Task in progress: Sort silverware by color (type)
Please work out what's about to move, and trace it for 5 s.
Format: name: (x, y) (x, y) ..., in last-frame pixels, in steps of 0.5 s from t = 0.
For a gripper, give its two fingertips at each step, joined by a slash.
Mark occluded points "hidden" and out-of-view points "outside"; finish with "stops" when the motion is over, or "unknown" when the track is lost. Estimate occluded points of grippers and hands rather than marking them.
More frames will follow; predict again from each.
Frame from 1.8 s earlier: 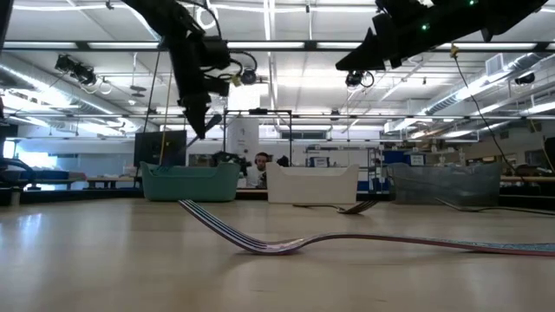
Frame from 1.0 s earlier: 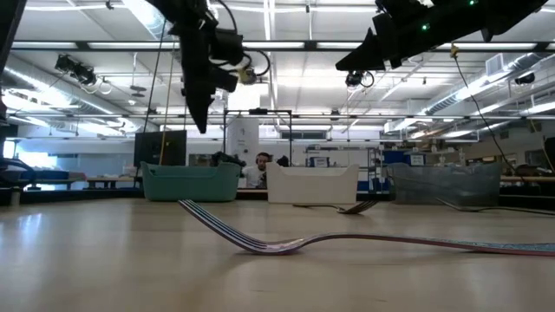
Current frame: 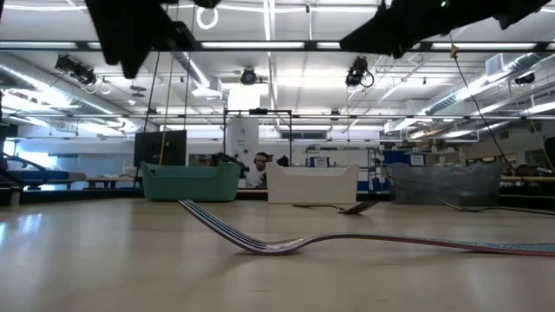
red-handled fork: hidden hidden hidden hidden hidden (4, 237) (42, 237) (88, 222) (88, 225) (88, 226) (97, 225)
robot's left gripper: (129, 77)/(114, 67) (16, 65)/outside outside outside outside outside outside outside (16, 194)/(14, 194) (69, 193)/(55, 187) (59, 239)/(42, 239)
robot's right gripper: (341, 45)/(343, 48) (356, 27)/(354, 32) (370, 13)/(366, 22) (377, 5)/(372, 14) stops

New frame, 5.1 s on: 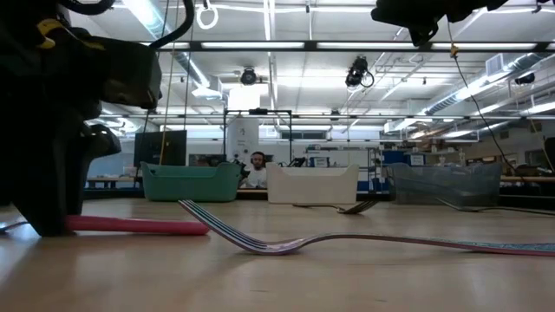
red-handled fork: (99, 224) (106, 222) (114, 219) stops
robot's left gripper: (65, 250)/(50, 252) (74, 258)/(70, 260) (120, 192)/(119, 192) (125, 199)/(123, 197) (123, 228)/(122, 227) outside outside outside outside (3, 202)/outside outside

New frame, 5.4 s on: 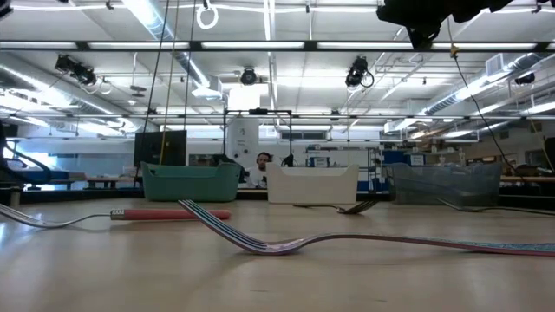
red-handled fork: (114, 216) (114, 216) (114, 216) (114, 216) (114, 216) (114, 216) (122, 214) (127, 203) (142, 191) (211, 141) (268, 90)
robot's left gripper: outside (52, 59)/(59, 54) (66, 100)/(76, 83) (14, 135)/(27, 115) outside outside outside outside/(10, 228) (26, 216)/(26, 215) (143, 167)/(143, 167) (252, 110)/(252, 110)
robot's right gripper: (387, 5)/(379, 15) (387, 5)/(379, 16) (389, 4)/(381, 16) (389, 4)/(381, 16) (388, 4)/(381, 16) (388, 4)/(381, 16) (388, 4)/(381, 16) (389, 4)/(381, 16) (389, 4)/(381, 16) (388, 4)/(381, 16) (375, 17)/(371, 24)

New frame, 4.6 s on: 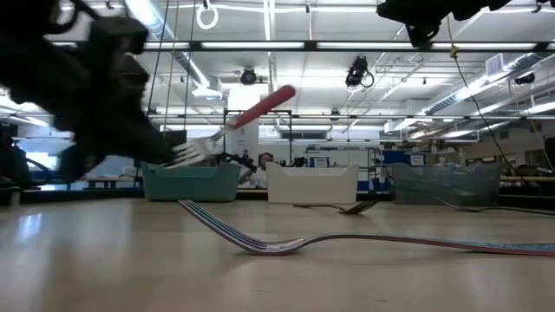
red-handled fork: (227, 129) (278, 81) (297, 86) (309, 105) (320, 151) hidden hidden hidden hidden hidden hidden
robot's left gripper: (171, 160)/(171, 160) (259, 109)/(259, 109) (270, 111)/(270, 111) (275, 126)/(275, 126) (284, 156)/(284, 155) (283, 156)/(285, 155) (280, 122)/(280, 120) (287, 117)/(287, 115) (291, 113)/(290, 110) stops
robot's right gripper: (387, 1)/(380, 12) (373, 26)/(370, 31) (361, 71)/(362, 70) (350, 66)/(354, 67) (350, 70)/(354, 70) (351, 73)/(355, 72) (369, 107)/(373, 107) (454, 167)/(459, 169) (491, 175)/(496, 177) (501, 202)/(508, 203) (495, 217)/(503, 218)

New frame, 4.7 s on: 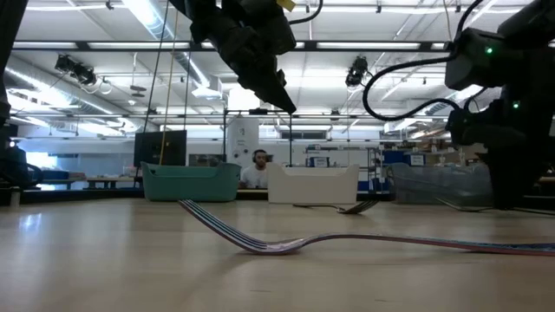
plain silver fork: (497, 208) (491, 196) (485, 184) (471, 170) (446, 153) (467, 174) (507, 195) (519, 204) (515, 207) stops
robot's left gripper: (293, 109)/(292, 107) (293, 109)/(292, 107) (293, 109)/(292, 107) (293, 110)/(291, 108) (290, 112)/(288, 110) (288, 113)/(286, 111) (287, 114)/(285, 112) stops
robot's right gripper: (499, 208)/(505, 209) (496, 217)/(499, 217) (484, 204)/(485, 204) (432, 150)/(432, 150) (427, 147)/(427, 147) (419, 156)/(423, 152) (427, 161)/(432, 158) (444, 167)/(450, 167) (508, 174)/(516, 173) (520, 196)/(528, 195) (541, 218)/(549, 216)

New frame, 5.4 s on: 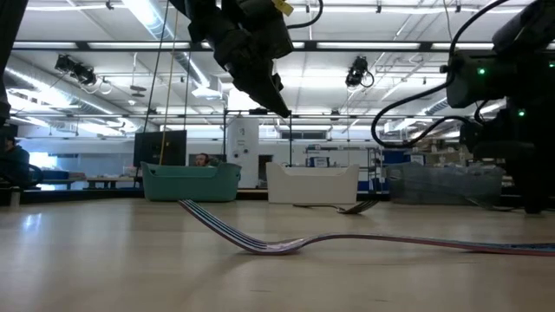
plain silver fork: (513, 207) (494, 171) (468, 137) (437, 137) (441, 165) (444, 183) (444, 191) stops
robot's left gripper: (287, 114)/(285, 112) (287, 115)/(284, 112) (284, 116)/(282, 114) (281, 118)/(279, 116) (280, 118)/(278, 116) (276, 121)/(274, 119) (234, 157)/(229, 155) (269, 141)/(267, 138) (305, 146)/(303, 141) (350, 164)/(352, 158) (359, 213)/(362, 210)
robot's right gripper: (532, 217)/(535, 217) (505, 197)/(505, 197) (440, 123)/(441, 123) (422, 133)/(422, 132) (433, 162)/(433, 160) (431, 159)/(434, 152) (409, 130)/(414, 126) (397, 128)/(403, 130) (394, 126)/(401, 129) (390, 122)/(398, 126) (389, 117)/(396, 122)

